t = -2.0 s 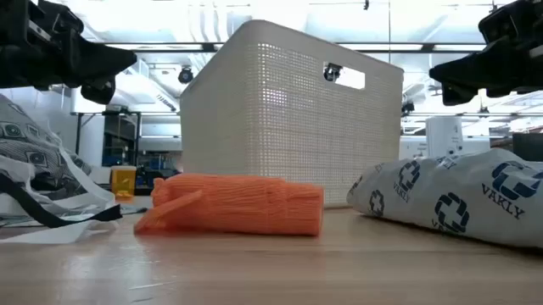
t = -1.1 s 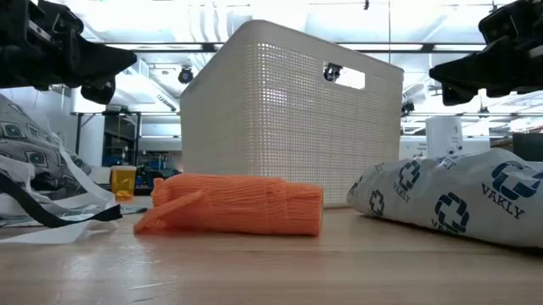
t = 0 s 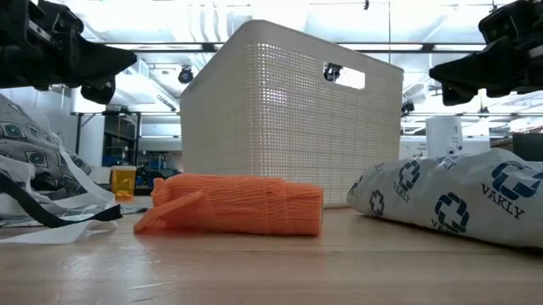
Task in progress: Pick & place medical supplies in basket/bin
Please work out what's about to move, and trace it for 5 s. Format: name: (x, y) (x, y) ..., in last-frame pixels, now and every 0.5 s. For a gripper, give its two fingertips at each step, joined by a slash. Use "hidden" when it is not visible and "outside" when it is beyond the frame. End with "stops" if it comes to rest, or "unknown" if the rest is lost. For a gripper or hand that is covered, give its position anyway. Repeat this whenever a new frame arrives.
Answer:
robot's right gripper: (432, 71)/(430, 73) (427, 74)/(426, 72) (442, 59)/(439, 60) (413, 66)/(412, 69) (410, 33)/(408, 45) (390, 0)/(387, 27) outside outside/(360, 52) (334, 56)/(349, 107) (349, 94)/(376, 126) (397, 89)/(428, 124)

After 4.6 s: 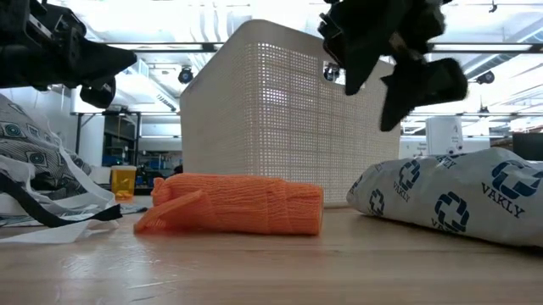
white Vakly package with blue logos: (460, 197) (461, 198) (462, 198) (462, 198) (465, 198) (467, 198) (461, 198) (455, 198) (447, 198) (440, 198) (440, 198)
robot's right gripper: (356, 93)/(385, 125) (402, 99)/(433, 131) (415, 125)/(446, 152) (432, 152)/(461, 179) (446, 170)/(473, 196) (447, 186)/(466, 201) (459, 198)/(459, 198) (442, 181)/(442, 181) (425, 165)/(425, 166) (404, 127)/(404, 127) (369, 51)/(369, 51)

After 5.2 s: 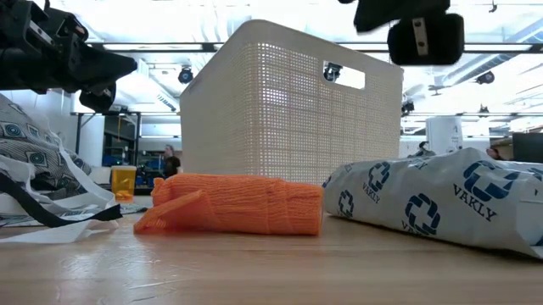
white Vakly package with blue logos: (440, 198) (440, 198) (440, 198) (438, 202) (446, 202) (448, 201) (453, 201) (428, 85) hidden (265, 13) hidden
robot's right gripper: (363, 30)/(363, 30) (379, 46)/(381, 48) (396, 75)/(422, 117) (380, 151)/(413, 176) (400, 167)/(429, 190) (432, 232)/(444, 236) (468, 222)/(468, 222) (410, 59)/(410, 59) outside outside (280, 46)/(280, 46)

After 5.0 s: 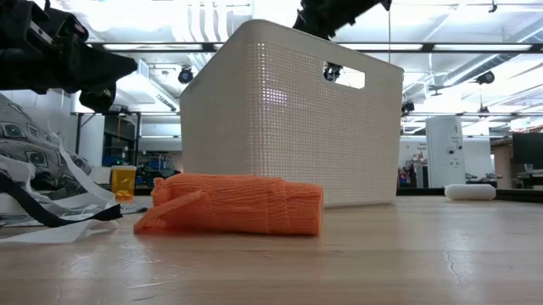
robot's right gripper: (280, 46)/(280, 46) (268, 72)/(268, 72) (269, 122)/(269, 122) (273, 161)/(273, 161) (276, 153)/(282, 155) (264, 133)/(282, 140) (268, 93)/(284, 103) (332, 14)/(339, 22) (377, 44)/(382, 49) (432, 101)/(433, 103) (468, 156)/(467, 156)

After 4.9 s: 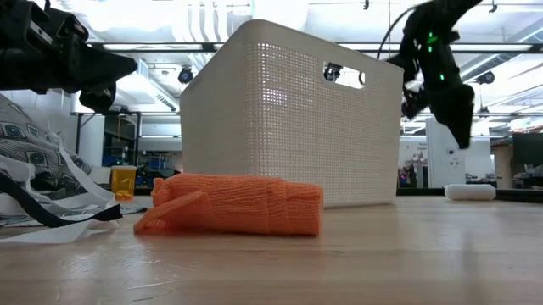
small white gauze roll: (470, 192) (470, 192) (469, 191) (457, 175) (420, 122) (365, 40) hidden hidden hidden hidden hidden
robot's right gripper: (464, 147)/(463, 148) (461, 177)/(462, 175) (475, 196)/(474, 193) (467, 186)/(468, 185) (416, 126)/(419, 126) (355, 27)/(356, 30) (319, 32)/(320, 36) (297, 41)/(307, 59) outside outside (270, 91)/(271, 114)

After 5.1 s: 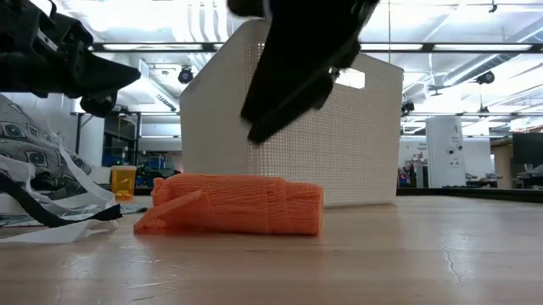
robot's left gripper: (138, 77)/(137, 76) (138, 80)/(138, 79) (139, 79)/(138, 79) (138, 79)/(138, 79) (138, 79)/(138, 79) (138, 79)/(138, 79) (138, 79)/(138, 79) (141, 78)/(140, 77) outside (147, 2)/outside (132, 68)/(145, 65)
robot's right gripper: (256, 115)/(259, 134) (260, 206)/(268, 207) (238, 87)/(238, 93) outside (282, 14)/(291, 28) outside outside (434, 9)/(433, 10) (437, 24)/(437, 24) (430, 34)/(430, 34) (429, 41)/(429, 41)

